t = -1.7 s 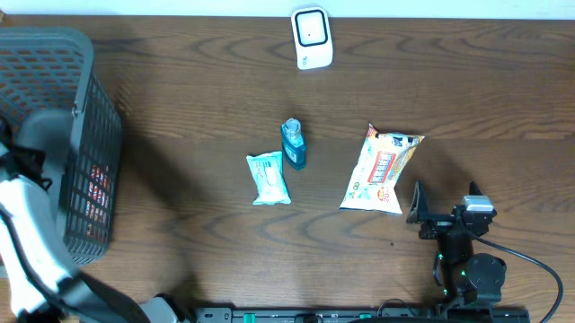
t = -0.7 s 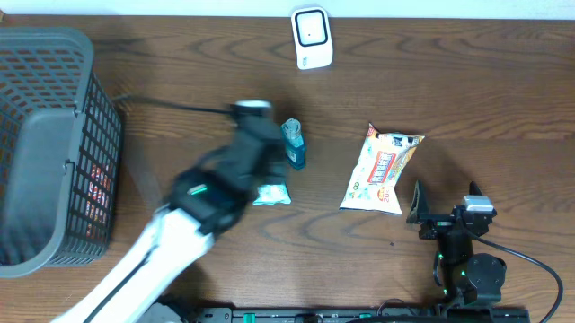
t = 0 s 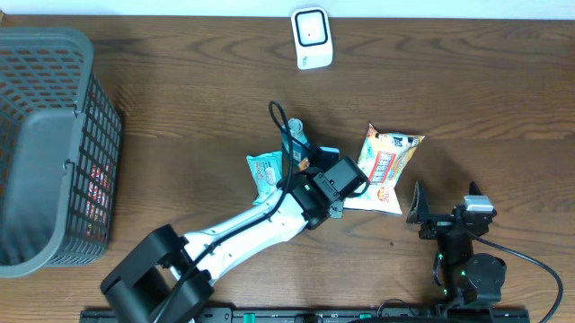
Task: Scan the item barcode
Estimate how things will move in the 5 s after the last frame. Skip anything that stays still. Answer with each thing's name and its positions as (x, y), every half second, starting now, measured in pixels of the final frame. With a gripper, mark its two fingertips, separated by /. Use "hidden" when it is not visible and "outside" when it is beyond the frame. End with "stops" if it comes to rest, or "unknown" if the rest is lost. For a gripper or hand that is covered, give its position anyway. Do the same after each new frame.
small orange tissue pack: (315, 168) (323, 171) (332, 175) stops
red candy bar: (96, 201) (96, 201) (96, 201) (96, 201) (96, 201) (96, 201) (93, 198) (69, 185) (34, 171) (40, 167) (94, 166)
robot's left gripper: (315, 191)/(330, 193) (267, 143)/(320, 151) outside/(0, 120) (36, 180)/(3, 136) (77, 192)/(48, 158) (97, 207)/(77, 175) (93, 212)/(85, 197) (63, 198)/(62, 197) (11, 183)/(11, 182) outside (89, 155)/(89, 154)

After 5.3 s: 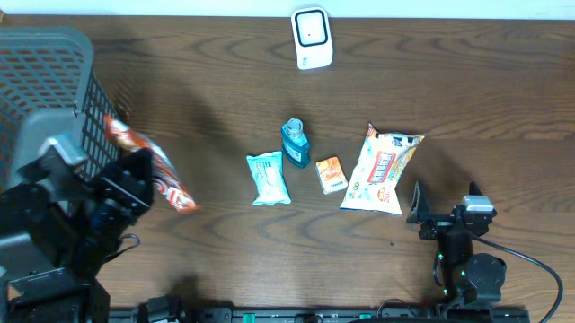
red candy bar: (151, 163) (213, 177) (232, 181) stops
robot's left gripper: (147, 151)/(148, 150) (214, 163)/(215, 163) (227, 170)/(228, 169) (217, 177)/(246, 168) (184, 116)/(233, 105) (33, 63)/(111, 41) outside/(92, 90) outside/(34, 210) outside outside outside/(35, 321)

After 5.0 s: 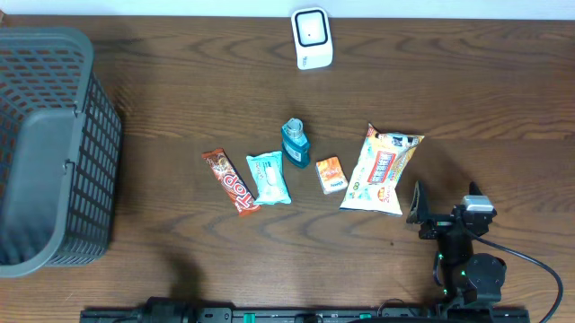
teal mouthwash bottle: (295, 143) (295, 143) (295, 143) (295, 143) (295, 143) (295, 143) (295, 143) (295, 143) (295, 143) (297, 142) (310, 139)
robot's left gripper: outside/(35, 321) (20, 218)/(105, 206) (88, 183)/(153, 175) (111, 187)/(169, 180) (115, 189)/(172, 183) stops
robot's right gripper: (419, 182)/(468, 183) (419, 182)/(468, 183) (414, 181)/(455, 183) (390, 197)/(427, 194) (388, 159)/(430, 159) (353, 158)/(391, 155) (310, 131)/(356, 120) (278, 123)/(320, 112) (271, 132)/(310, 119) (284, 125)/(295, 121) (304, 130)/(315, 126)

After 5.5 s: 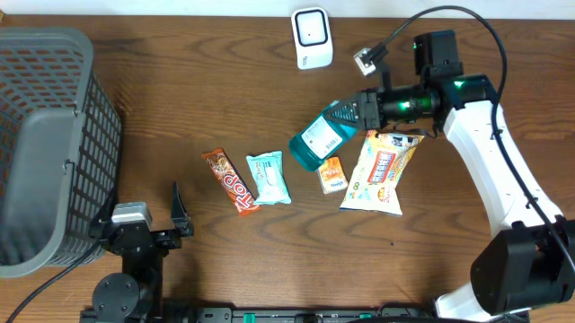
teal mouthwash bottle: (323, 136) (320, 145) (330, 133) (337, 95) (342, 51) (336, 29) (328, 25) (370, 38) (423, 53) (476, 69) (538, 138)
robot's right gripper: (326, 115)/(331, 113) (322, 124)/(325, 121) (330, 108)/(339, 106) (341, 65)/(355, 61) (340, 25)/(352, 20) (306, 2)/outside (308, 15)/(314, 8) (304, 31)/(309, 24) (425, 9)/(435, 2) (530, 86)/(542, 84) outside

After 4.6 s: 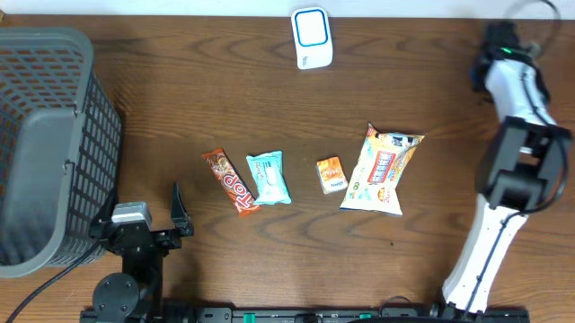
small orange tissue pack: (332, 175) (332, 175) (332, 175) (332, 175) (332, 175) (332, 175) (332, 175) (332, 175) (331, 177) (322, 174) (313, 170)
teal mouthwash bottle: (487, 72) (551, 154) (553, 175) stops
robot's right gripper: (544, 103)/(557, 103) outside (560, 135)/outside (513, 55)/(562, 69) (391, 58)/(438, 70) (304, 139)/(350, 133) (313, 174)/(340, 165) (308, 171)/(326, 166) (321, 171)/(321, 171) (322, 161)/(322, 161) (317, 158)/(317, 158)

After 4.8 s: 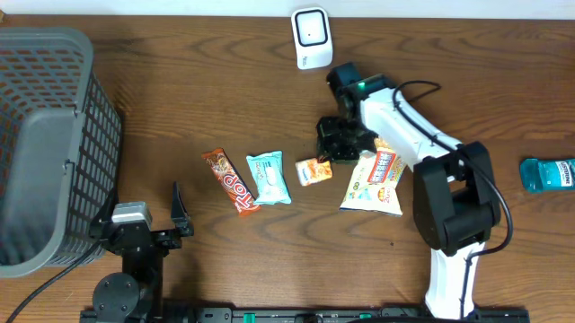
small orange tissue pack: (314, 170) (313, 170) (313, 170) (312, 172) (311, 174) (314, 177) (333, 172) (330, 163) (324, 137) (314, 86) (305, 35)
robot's right gripper: (319, 160)/(319, 160) (313, 143)/(313, 143) (318, 111)/(332, 123) (311, 153)/(331, 149) (310, 172)/(320, 166) (320, 174)/(320, 174) (343, 173)/(343, 173) (342, 176)/(342, 176) (326, 123)/(326, 123) (313, 48)/(313, 48) (311, 25)/(311, 25)

